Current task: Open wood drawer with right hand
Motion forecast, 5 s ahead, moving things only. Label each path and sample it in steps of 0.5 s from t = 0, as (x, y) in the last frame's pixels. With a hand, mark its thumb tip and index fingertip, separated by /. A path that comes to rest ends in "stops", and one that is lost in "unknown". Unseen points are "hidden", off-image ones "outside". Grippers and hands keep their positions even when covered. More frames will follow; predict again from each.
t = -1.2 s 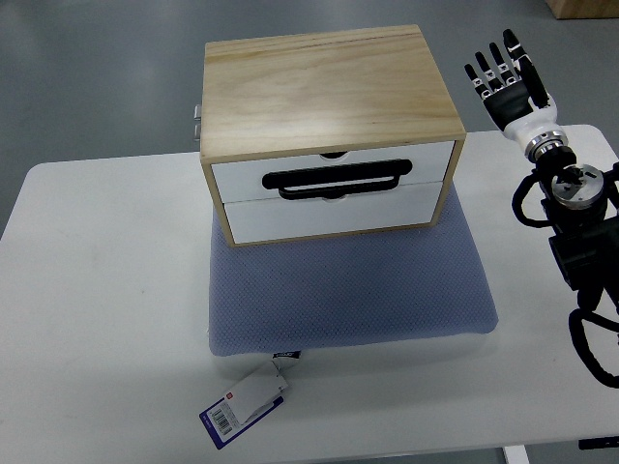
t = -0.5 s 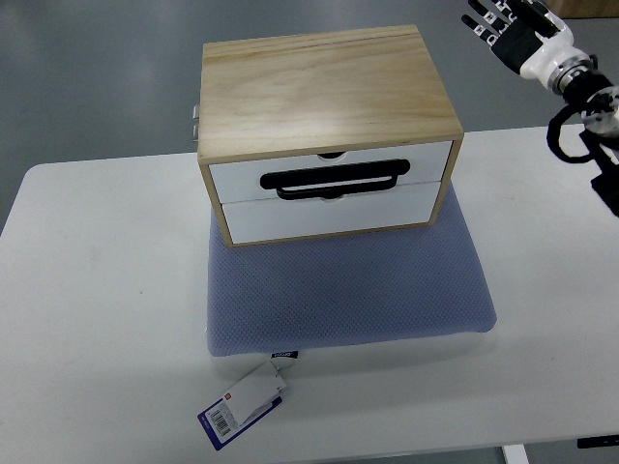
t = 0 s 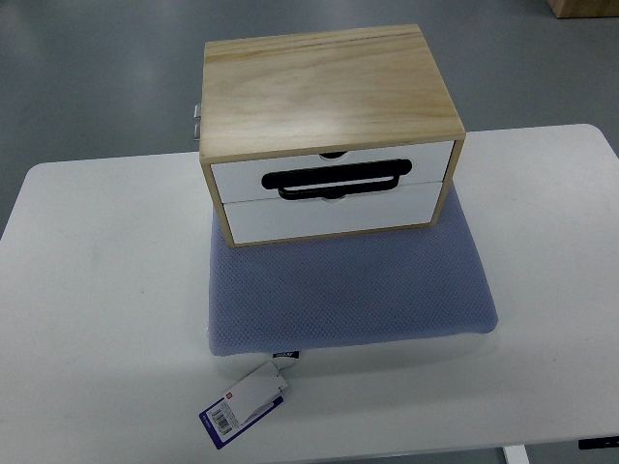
white-fronted wooden drawer with black handle: (328, 131) (328, 131) (328, 131) (328, 132) (328, 135) (329, 137) (330, 145) (334, 162) (338, 179) (339, 183) (339, 185)
five-fingered robot hand: outside (275, 163)/(261, 101) (286, 199)/(272, 141) (304, 229)/(289, 175) (326, 238)/(313, 185) (348, 247)/(336, 195) (363, 260)/(350, 210) (369, 281)/(351, 232) (374, 302)/(352, 255) (382, 302)/(358, 257) (393, 295)/(365, 248)

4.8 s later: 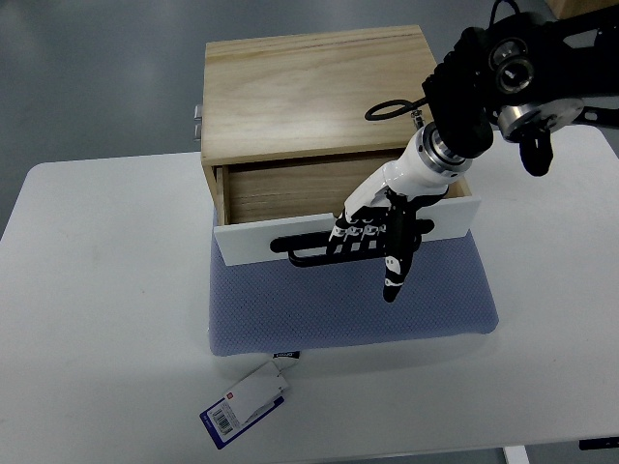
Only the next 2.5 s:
five-fingered robot hand: (389, 299)/(364, 254) (392, 249)/(372, 199) (388, 184)/(381, 130) outside (557, 16)/(541, 10) (530, 55)/(514, 33)

